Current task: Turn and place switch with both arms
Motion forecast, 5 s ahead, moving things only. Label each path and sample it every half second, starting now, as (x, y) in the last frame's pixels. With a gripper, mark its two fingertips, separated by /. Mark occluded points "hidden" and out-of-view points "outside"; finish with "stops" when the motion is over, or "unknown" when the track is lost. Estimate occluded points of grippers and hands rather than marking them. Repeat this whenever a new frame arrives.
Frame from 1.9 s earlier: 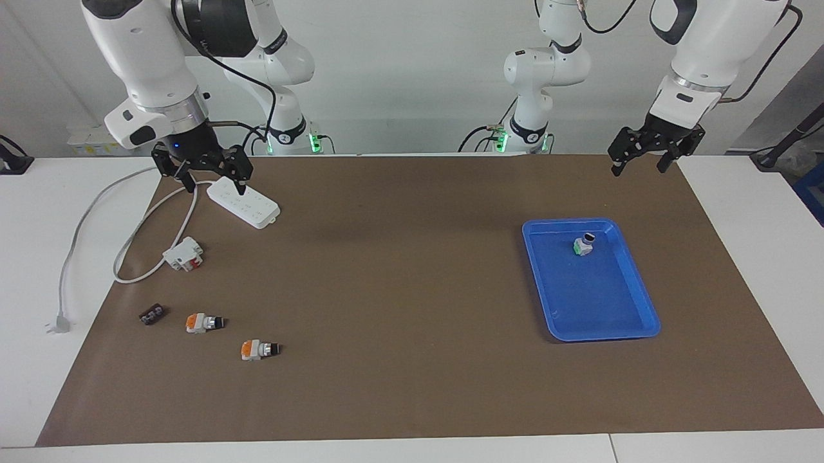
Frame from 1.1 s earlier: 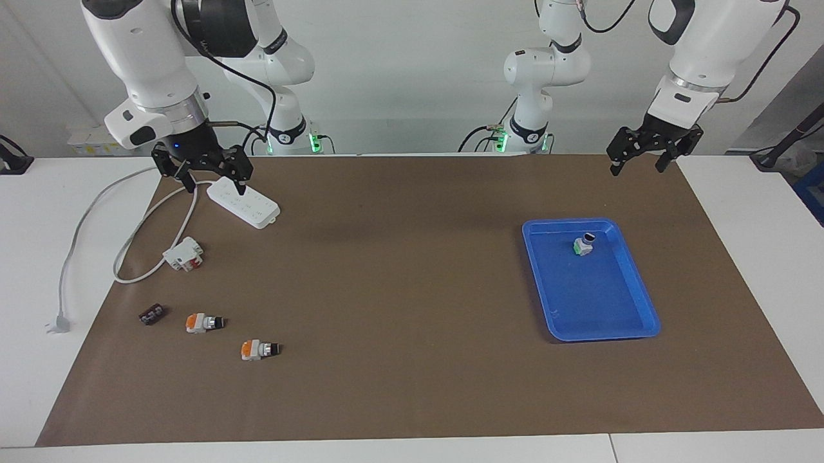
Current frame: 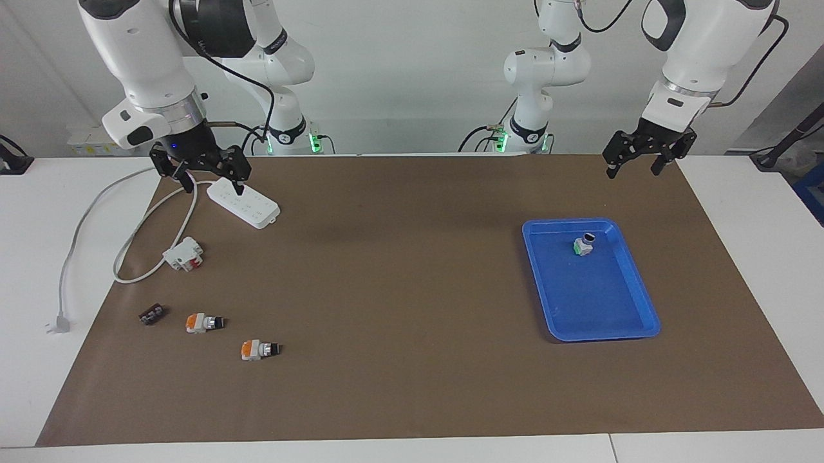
orange and grey rotary switch: (205, 323) (205, 323) (205, 323) (205, 323) (205, 323) (205, 323) (205, 323) (205, 321) (220, 317) (275, 286) (333, 264)
robot's left gripper: (612, 175)/(654, 171) (612, 175)/(654, 171) (611, 176)/(652, 172) (611, 177)/(652, 173) (610, 178)/(652, 174) (610, 177)/(651, 174) (610, 178)/(651, 174) (609, 178)/(650, 174) (607, 178)/(648, 175) (587, 179)/(619, 179) (542, 182)/(563, 187)
robot's right gripper: (193, 190)/(240, 192) (191, 194)/(239, 193) (184, 234)/(231, 217) (181, 294)/(211, 261) (195, 327)/(206, 291) (202, 339)/(204, 305) (200, 340)/(202, 306) (200, 335)/(201, 317) (216, 331)/(217, 316) (272, 303)/(270, 288) (331, 279)/(329, 265)

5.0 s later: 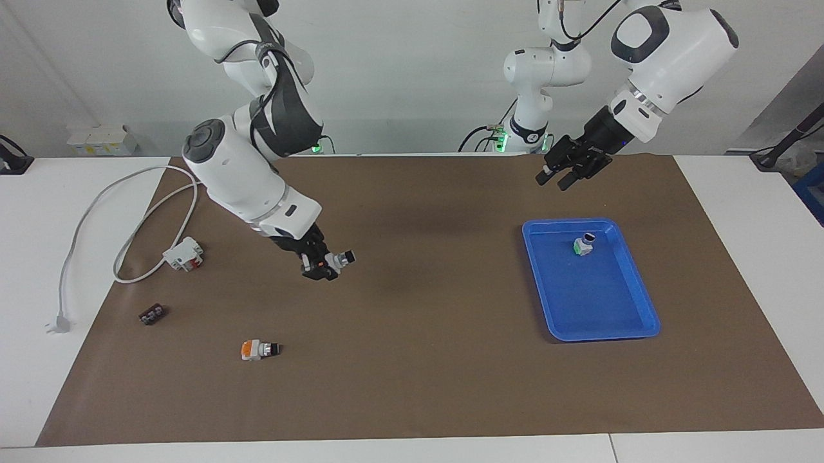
orange and grey rotary switch: (336, 262) (384, 236) (409, 225) (426, 215) stops
robot's left gripper: (539, 182)/(559, 187) (481, 191)/(493, 195) (450, 212)/(457, 214) (443, 222)/(449, 222) (441, 215)/(445, 215) (442, 215)/(444, 216) (442, 215)/(443, 215) (441, 215)/(442, 214) (440, 213)/(440, 211) (441, 210)/(440, 207) (442, 208)/(440, 204)
robot's right gripper: (334, 277)/(332, 263) (381, 253)/(378, 239) (408, 242)/(405, 228) (423, 230)/(421, 217) stops

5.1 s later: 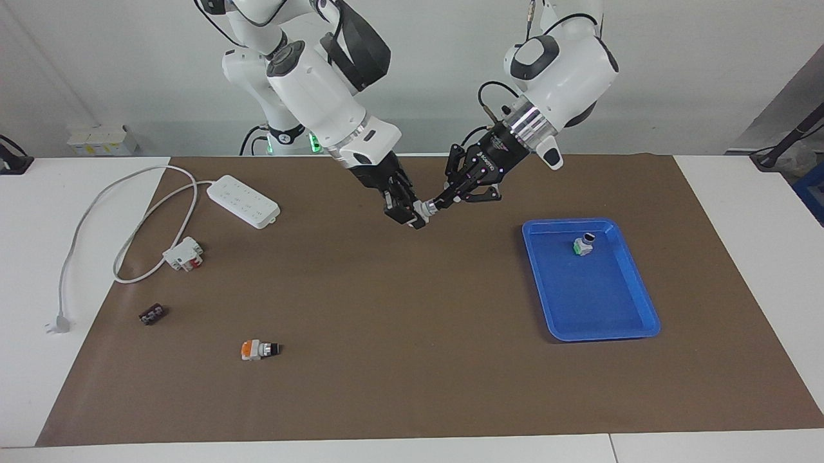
orange and grey rotary switch: (425, 210) (426, 210) (437, 221) (452, 231) (478, 238) (535, 244) (562, 235) (576, 235) (570, 251) (592, 288) (596, 295)
robot's left gripper: (443, 207)/(440, 203) (443, 207)/(440, 203) (455, 213)/(452, 210) (467, 221)/(465, 218) (494, 230)/(493, 227) (554, 239)/(554, 237) (577, 229)/(579, 228) (586, 230)/(589, 230) (594, 219)/(604, 218) (597, 187)/(637, 184) (604, 168)/(646, 165)
robot's right gripper: (421, 226)/(420, 213) (421, 226)/(421, 213) (421, 230)/(420, 200) (412, 234)/(415, 203) (384, 235)/(393, 204) (323, 243)/(345, 211) (249, 248)/(296, 226) (183, 225)/(234, 223) (177, 182)/(224, 186) (188, 179)/(235, 182) (189, 181)/(236, 184)

